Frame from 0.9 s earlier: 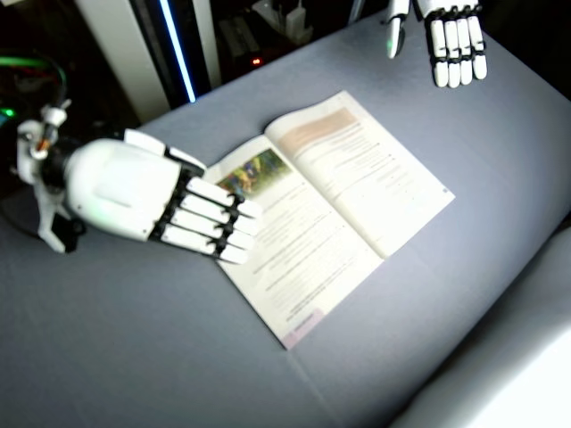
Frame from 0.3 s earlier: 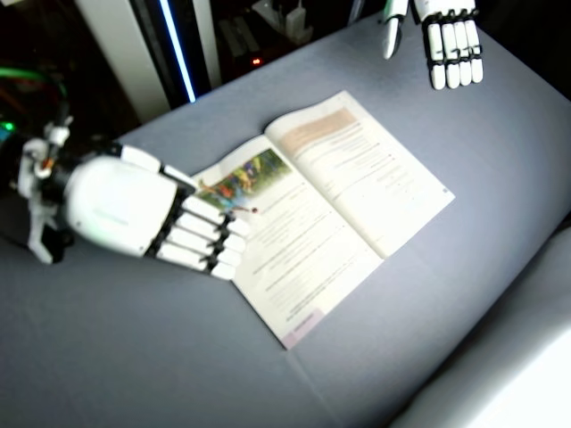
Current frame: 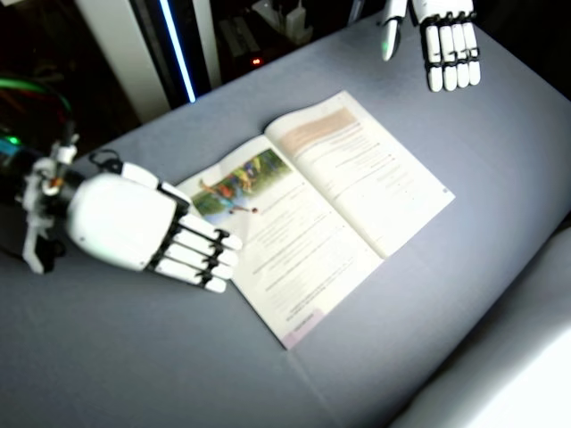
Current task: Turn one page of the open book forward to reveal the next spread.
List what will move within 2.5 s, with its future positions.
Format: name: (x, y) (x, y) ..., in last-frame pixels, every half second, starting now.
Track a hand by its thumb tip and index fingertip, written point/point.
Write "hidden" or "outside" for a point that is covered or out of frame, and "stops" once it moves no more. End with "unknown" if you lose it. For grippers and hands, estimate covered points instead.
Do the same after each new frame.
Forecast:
printed book page: (275, 235) (283, 229) (301, 202) (339, 181) (355, 172) (356, 172)
left white robot hand: (195, 210)/(240, 244) (209, 215)/(252, 244) (252, 180)/(296, 206) (287, 130)/(338, 148) (299, 89)/(355, 100) (297, 52)/(356, 58)
right white robot hand: (386, 58)/(436, 89) (385, 59)/(434, 91) (387, 59)/(435, 91) (390, 53)/(449, 85) (395, 49)/(459, 79) (400, 45)/(466, 73)

